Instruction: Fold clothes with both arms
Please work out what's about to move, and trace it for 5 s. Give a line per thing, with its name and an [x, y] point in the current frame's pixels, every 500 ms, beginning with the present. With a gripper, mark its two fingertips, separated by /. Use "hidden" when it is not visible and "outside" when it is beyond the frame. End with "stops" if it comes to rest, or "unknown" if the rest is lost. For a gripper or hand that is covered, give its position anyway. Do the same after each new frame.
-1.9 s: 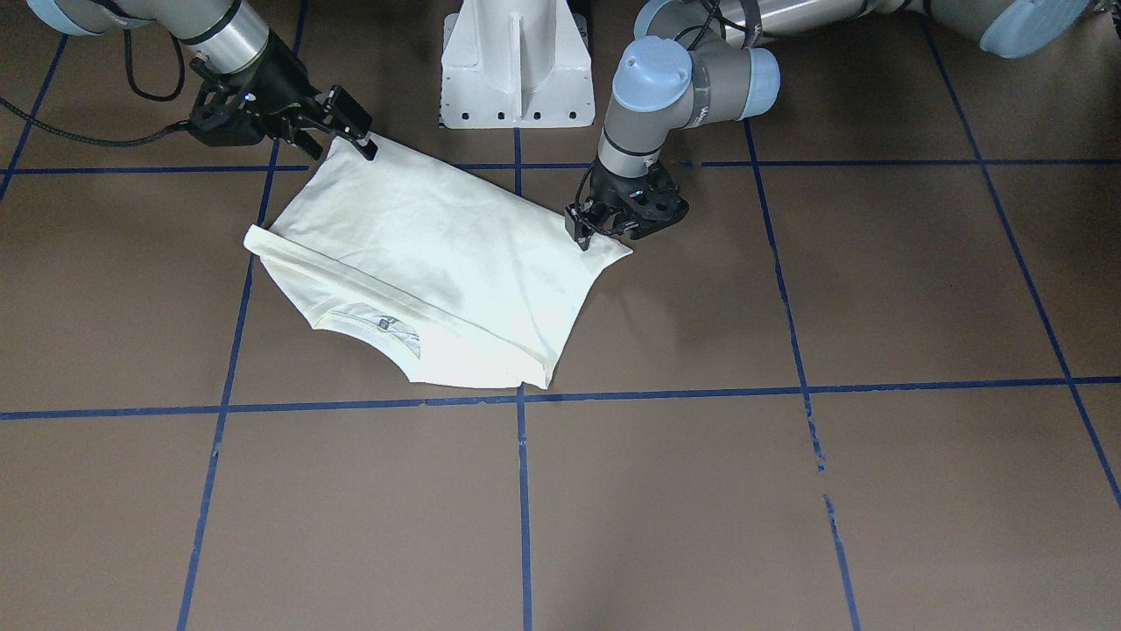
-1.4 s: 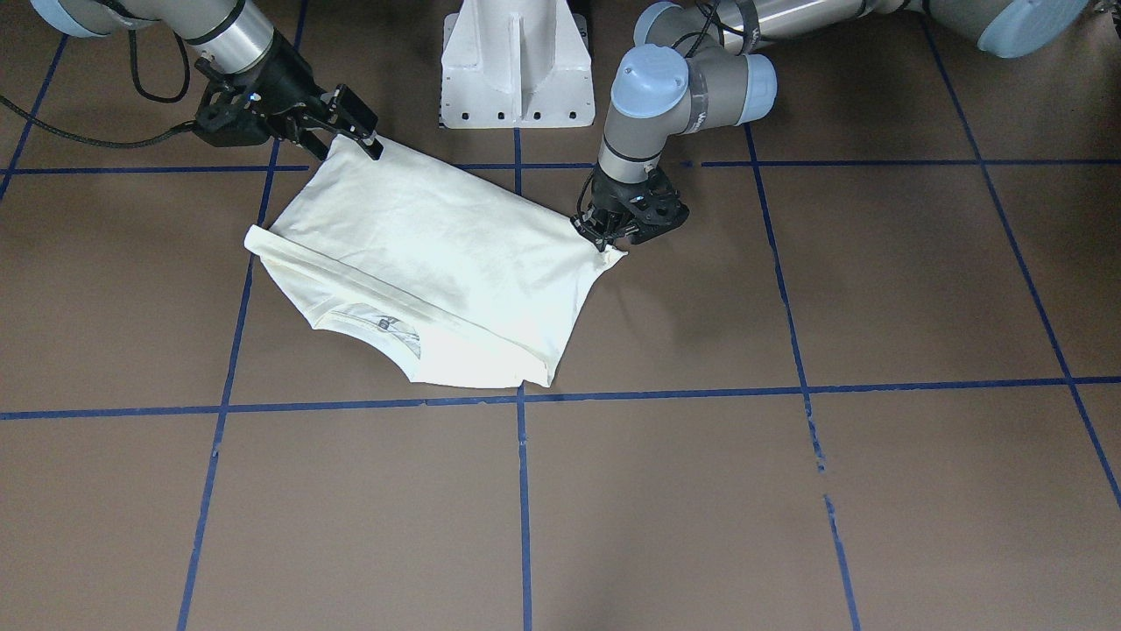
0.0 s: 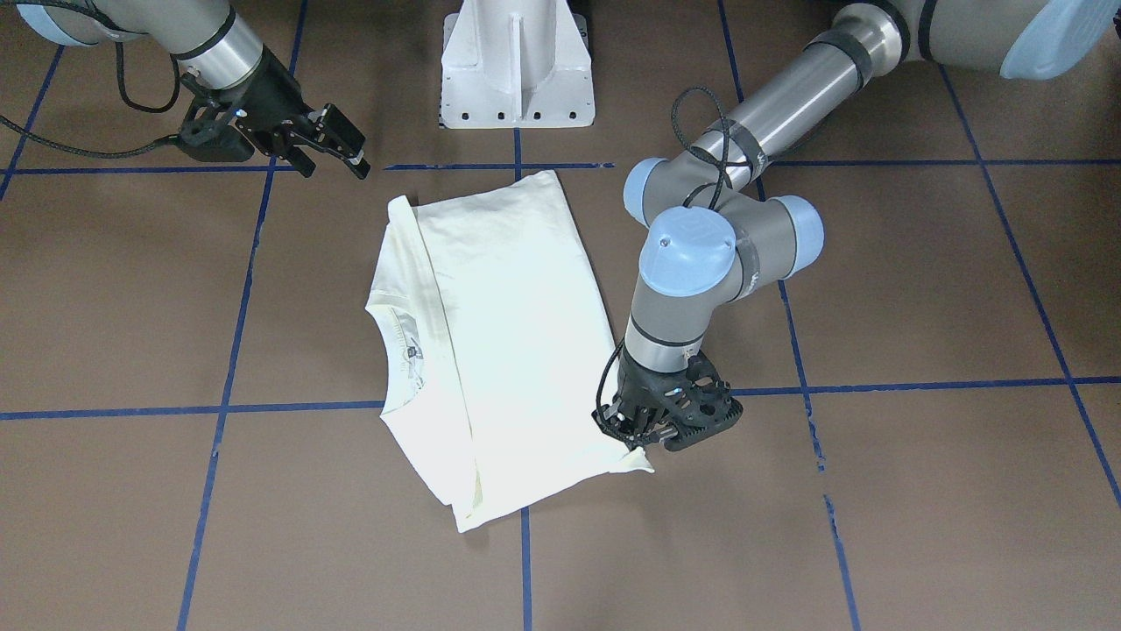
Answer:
white T-shirt: [501, 347] [504, 358] [507, 368] stops
robot's left gripper: [631, 445]/[630, 446] [614, 495]/[611, 496] [658, 490]/[609, 502] [721, 385]/[655, 395] [738, 291]/[670, 295] [740, 284]/[673, 287] [736, 282]/[669, 286] [734, 282]/[668, 286] [727, 278]/[661, 281] [720, 274]/[654, 276] [720, 274]/[654, 275]
robot's right gripper: [366, 175]/[316, 174] [365, 181]/[315, 179] [368, 201]/[316, 199] [405, 227]/[344, 227] [440, 224]/[379, 229] [453, 230]/[394, 234] [445, 234]/[388, 237] [441, 234]/[384, 235] [421, 242]/[362, 240] [388, 255]/[327, 251] [403, 251]/[338, 250]

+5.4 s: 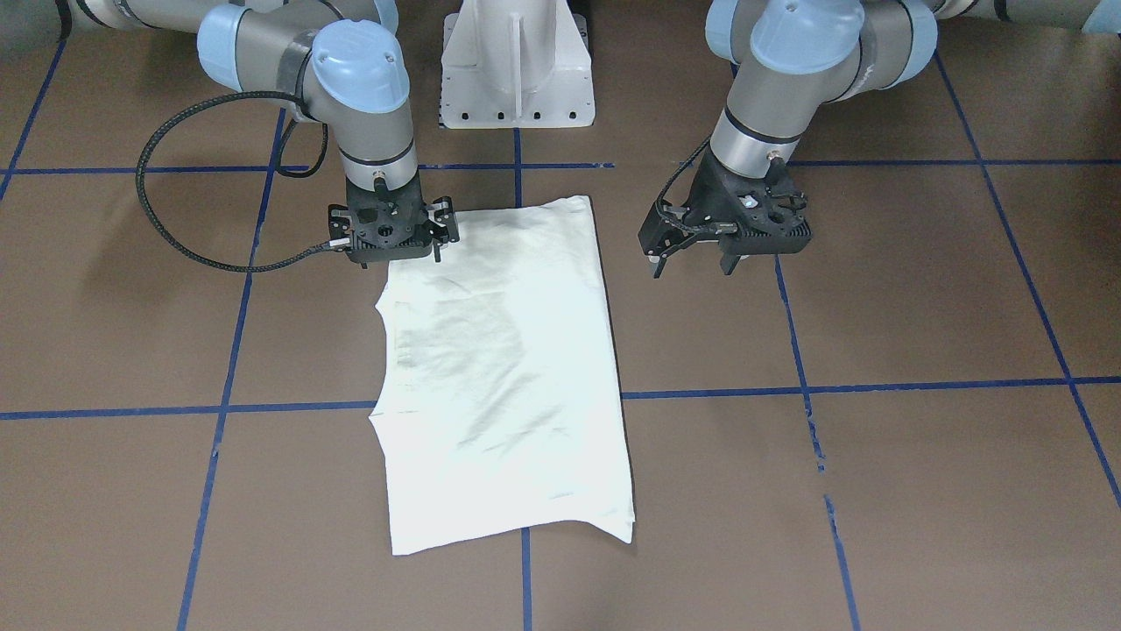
robot's left gripper: [720, 273]/[655, 275] [686, 254]/[625, 259] [624, 206]/[575, 220] [612, 214]/[572, 231] [604, 207]/[566, 223] [588, 194]/[554, 209] [591, 199]/[560, 213] [585, 202]/[564, 212] [574, 204]/[572, 205] [571, 185]/[569, 186] [570, 182]/[568, 183]
robot's right gripper: [436, 258]/[370, 264] [454, 252]/[387, 261] [473, 228]/[407, 242] [469, 208]/[404, 223] [468, 208]/[402, 223] [467, 208]/[401, 222] [467, 207]/[402, 221] [466, 207]/[401, 221] [458, 210]/[393, 222] [443, 214]/[385, 205] [445, 210]/[397, 194]

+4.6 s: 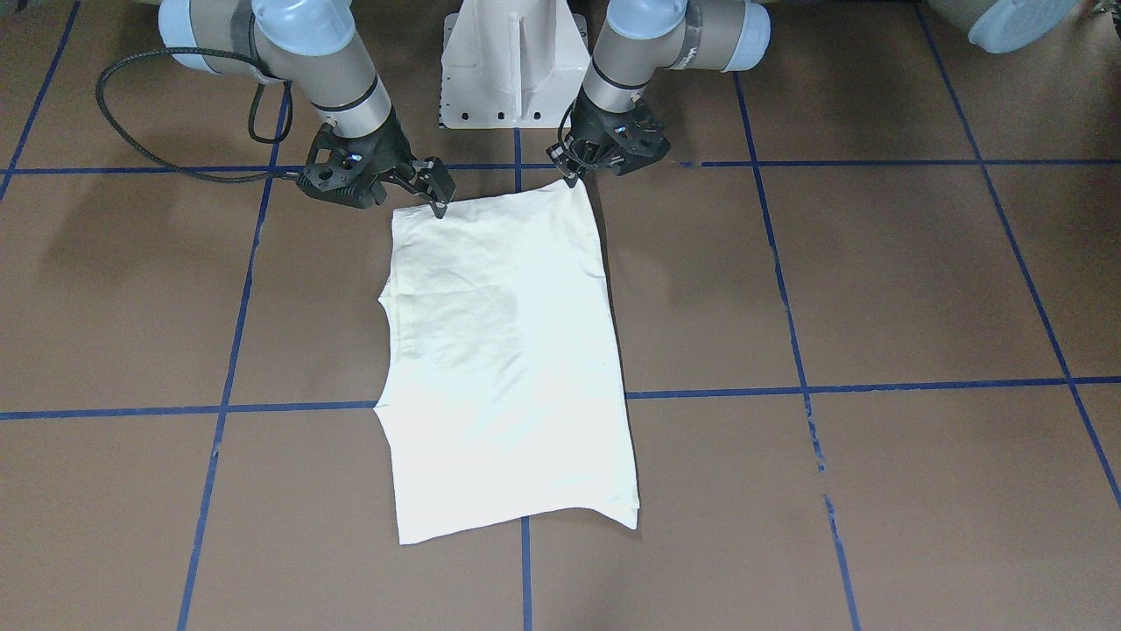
white T-shirt: [504, 365] [504, 365] [504, 365] [504, 365] [504, 365] [504, 365] [504, 365] [506, 354] [510, 326] [515, 297] [518, 284]
robot's left gripper: [571, 184]/[569, 185] [570, 182]/[568, 183] [569, 182]/[567, 183] [568, 181]/[566, 182] [568, 181]/[566, 182] [568, 181]/[566, 182] [568, 182]/[566, 183] [568, 182]/[566, 183] [568, 180]/[566, 181] [556, 132]/[553, 133] [553, 94]/[551, 94]
robot's right gripper: [442, 214]/[387, 202] [445, 210]/[398, 194] [441, 221]/[395, 204] [435, 232]/[389, 214] [432, 235]/[389, 217] [434, 237]/[393, 220] [430, 239]/[400, 226] [420, 236]/[413, 234] [423, 232]/[422, 231] [427, 192]/[425, 192] [433, 153]/[432, 153]

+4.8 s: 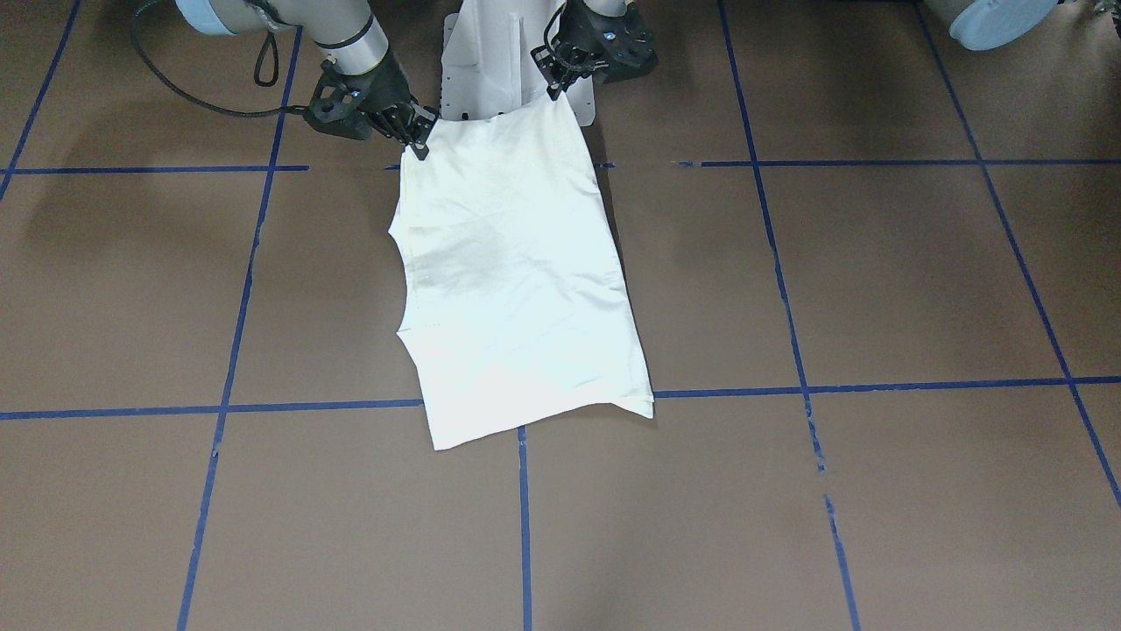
white T-shirt: [517, 277] [520, 299] [523, 321] [529, 340] [530, 349] [528, 355] stops
robot's left gripper: [554, 98]/[551, 98] [563, 116]/[561, 116] [588, 199]/[585, 200] [600, 292]/[598, 292] [619, 340]/[616, 341] [615, 357]/[612, 357] [663, 386]/[621, 398] [657, 372]/[601, 377] [628, 339]/[577, 336] [616, 326]/[568, 317] [608, 321]/[565, 309]
robot's right gripper: [426, 158]/[424, 157] [440, 172]/[439, 172] [427, 255]/[425, 254] [439, 338]/[437, 337] [435, 377]/[434, 376] [449, 386]/[429, 374] [439, 398]/[389, 366] [412, 400]/[361, 369] [359, 402]/[308, 373] [341, 406]/[291, 377] [338, 404]/[287, 374]

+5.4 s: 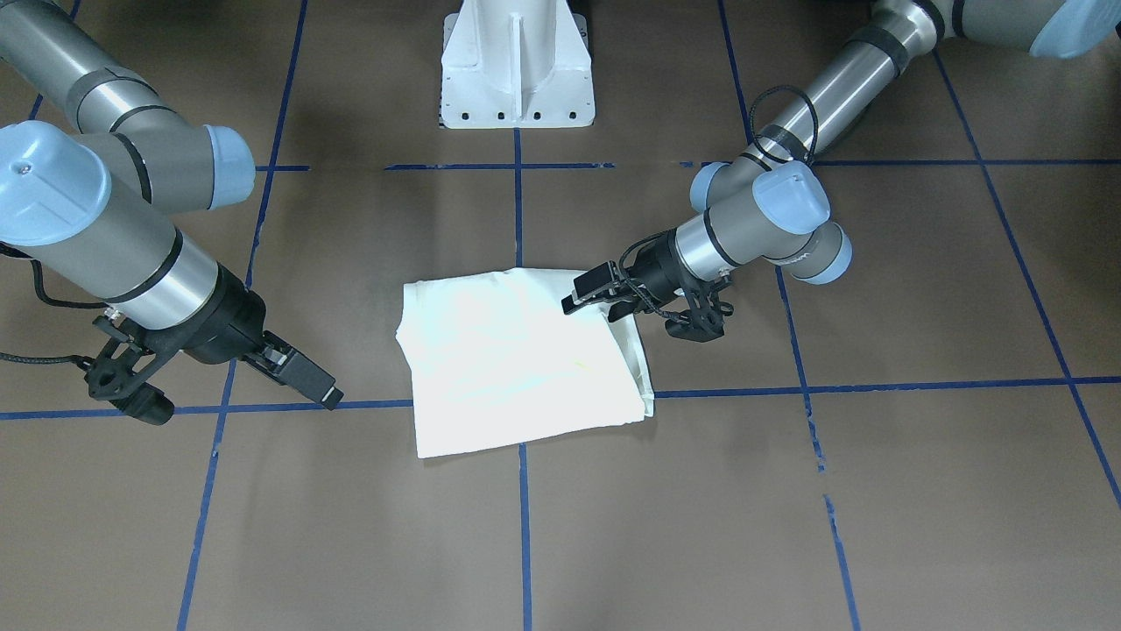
white T-shirt: [522, 358] [519, 354] [517, 344] [515, 332] stops
robot's left gripper: [604, 318]/[562, 310] [582, 294]/[541, 285] [561, 244]/[522, 237] [578, 207]/[541, 197] [632, 225]/[597, 213] [795, 299]/[757, 281] [795, 295]/[758, 283] [649, 262]/[618, 261] [571, 253]/[557, 254] [549, 248]/[549, 248] [549, 241]/[549, 241]
robot's right gripper: [337, 402]/[286, 372] [336, 403]/[285, 373] [334, 403]/[283, 373] [332, 404]/[281, 374] [290, 409]/[236, 385] [200, 409]/[137, 398] [135, 399]/[68, 392] [14, 374]/outside outside stops

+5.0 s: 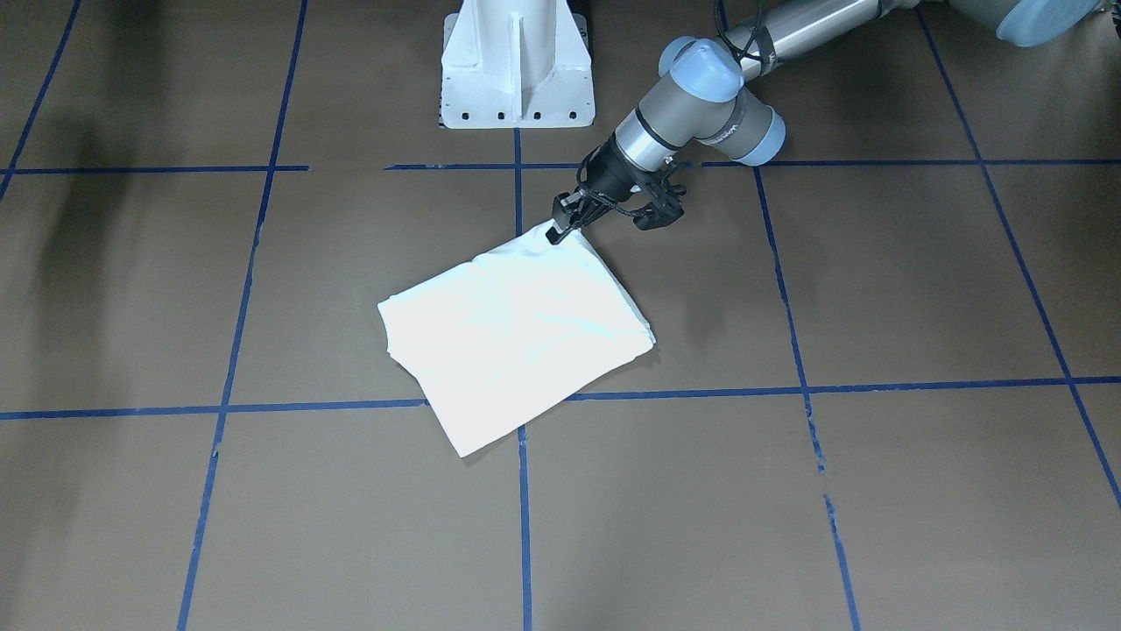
robot's left gripper: [549, 242]/[549, 242] [552, 240]/[552, 240] [553, 236]/[553, 236] [569, 231]/[566, 231] [700, 287]/[643, 286] [966, 354]/[886, 349] outside/[1085, 318] outside outside outside outside

